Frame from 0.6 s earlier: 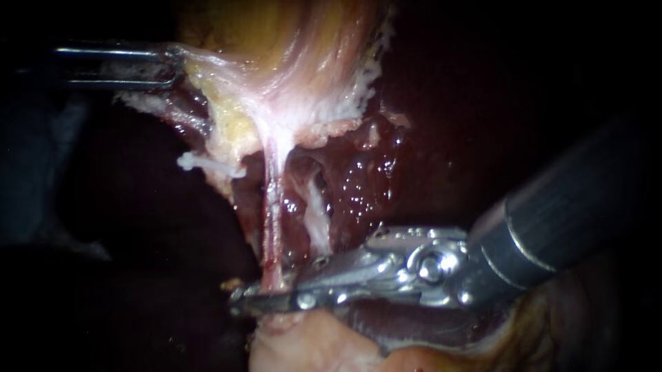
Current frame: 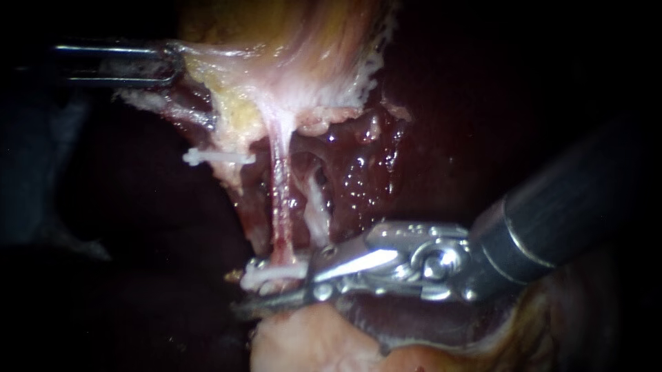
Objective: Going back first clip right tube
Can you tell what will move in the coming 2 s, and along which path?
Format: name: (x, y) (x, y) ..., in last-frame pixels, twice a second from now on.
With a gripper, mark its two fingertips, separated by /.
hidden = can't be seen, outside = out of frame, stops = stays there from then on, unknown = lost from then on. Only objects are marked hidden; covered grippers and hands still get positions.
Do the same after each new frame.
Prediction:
white surgical clip: (275, 274) (283, 253) (284, 252) (287, 252) (296, 251)
yellowish gallbladder: (283, 58) (283, 57) (283, 57) (288, 57) (304, 60)
left gripper: (182, 55)/(180, 73) (182, 55)/(180, 73) (182, 55)/(180, 74) (191, 60)/(189, 79) (221, 75)/(219, 95)
right gripper: (252, 265)/(233, 309) (282, 222)/(267, 279) (355, 193)/(349, 257) (396, 175)/(394, 241) (397, 175)/(395, 241)

